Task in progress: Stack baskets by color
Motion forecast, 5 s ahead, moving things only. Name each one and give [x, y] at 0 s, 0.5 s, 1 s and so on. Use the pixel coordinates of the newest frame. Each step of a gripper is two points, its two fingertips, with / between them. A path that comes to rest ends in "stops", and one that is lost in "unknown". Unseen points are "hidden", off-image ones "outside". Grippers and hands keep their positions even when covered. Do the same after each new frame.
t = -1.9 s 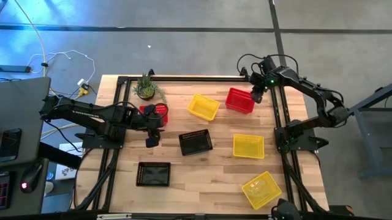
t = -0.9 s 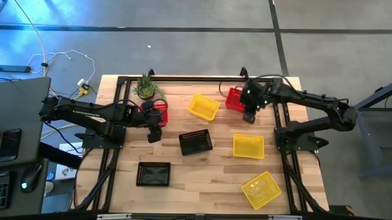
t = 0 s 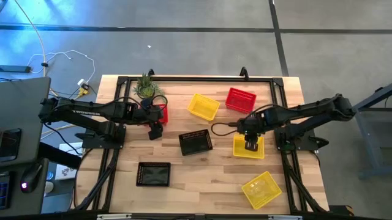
yellow plastic basket: [249, 147] [248, 147] [246, 145] [238, 133] [229, 120] [219, 99] [211, 75] [206, 80] [208, 96] [209, 104] [213, 109]
yellow plastic basket: [203, 107] [203, 107] [203, 107] [203, 107] [203, 107] [203, 107] [203, 107] [203, 107] [203, 107] [206, 108] [210, 111]
robot's right gripper: [245, 138]/[246, 133] [245, 139]/[246, 135] [247, 138]/[247, 138] [242, 133]/[242, 133] [231, 116]/[231, 116] [222, 87]/[222, 87] [218, 65]/[218, 65] [211, 73]/[211, 73] [209, 90]/[209, 90] [210, 97]/[210, 97] [214, 100]/[214, 100]

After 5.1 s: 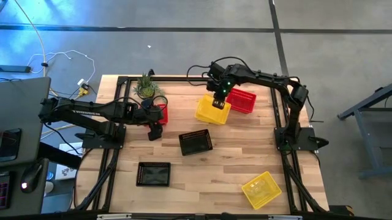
red plastic basket: [154, 115] [154, 115] [154, 115] [154, 115] [154, 115] [154, 115] [153, 116] [157, 119] [167, 123] [175, 122] [179, 120]
robot's left gripper: [162, 117]/[164, 124] [162, 117]/[164, 124] [162, 117]/[164, 124] [158, 117]/[160, 124] [155, 119]/[157, 126] [149, 122]/[150, 129] [148, 127]/[148, 129] [150, 128]/[150, 128] [159, 132]/[159, 132] [166, 131]/[166, 131] [168, 129]/[168, 129]
robot's right gripper: [215, 102]/[215, 102] [214, 105]/[214, 105] [214, 105]/[215, 103] [216, 110]/[217, 107] [219, 109]/[220, 106] [220, 108]/[220, 105] [220, 109]/[220, 106] [216, 107]/[216, 104] [205, 103]/[206, 99] [194, 97]/[196, 92] [191, 102]/[193, 96]

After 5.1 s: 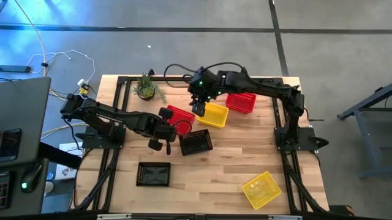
red plastic basket: [179, 120] [181, 119] [181, 117] [182, 117] [185, 117] [191, 116] [199, 112] [204, 104] [221, 97] [231, 95] [238, 93]
robot's left gripper: [168, 128]/[168, 128] [168, 127]/[168, 127] [168, 125]/[168, 125] [170, 125]/[170, 125] [171, 124]/[170, 128] [172, 123]/[170, 128] [166, 121]/[165, 126] [162, 121]/[162, 126] stops
robot's right gripper: [190, 105]/[192, 99] [187, 116]/[189, 110] [189, 115]/[191, 110] [192, 115]/[192, 114] [195, 112]/[195, 112] [203, 108]/[203, 108] [210, 105]/[210, 105] [216, 97]/[216, 97] [237, 93]/[237, 93] [243, 92]/[243, 92] [250, 88]/[250, 88]

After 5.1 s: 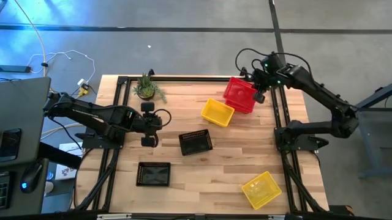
red plastic basket: [239, 92] [240, 95] [242, 95] [242, 97] [242, 97] [242, 97] [242, 97] [240, 95] [242, 97] [244, 99] [244, 99]
robot's right gripper: [252, 88]/[252, 88] [251, 90]/[251, 90] [252, 92]/[252, 92] [253, 92]/[253, 92] [252, 92]/[252, 92] [253, 92]/[253, 91] [253, 92]/[254, 90] [253, 92]/[253, 92] [253, 94]/[253, 94] [255, 96]/[255, 96] [256, 95]/[257, 93]

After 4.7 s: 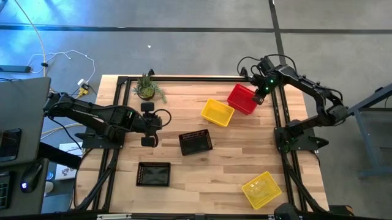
robot's left gripper: [159, 121]/[159, 126] [159, 121]/[159, 126] [159, 121]/[159, 126] [159, 123]/[159, 128] [159, 123]/[160, 128] [164, 123]/[164, 128] [168, 123]/[169, 128] stops
robot's right gripper: [255, 96]/[256, 95] [253, 97]/[255, 95] [244, 105]/[245, 102] [240, 123]/[241, 120] [246, 147]/[246, 143] [248, 165]/[248, 161] [253, 177]/[252, 173] [252, 179]/[252, 175] [249, 186]/[248, 182] [250, 185]/[249, 182] [251, 181]/[251, 181]

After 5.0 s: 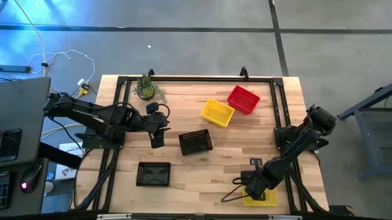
yellow plastic basket: [259, 193] [247, 182] [236, 154] [224, 125] [221, 101] [224, 103] [223, 106] [223, 109] [222, 111] stops
robot's right gripper: [251, 181]/[251, 181] [241, 169]/[241, 169] [231, 142]/[231, 142] [222, 114]/[222, 114] [219, 91]/[219, 91] [222, 94]/[222, 94] [220, 99]/[220, 99] stops

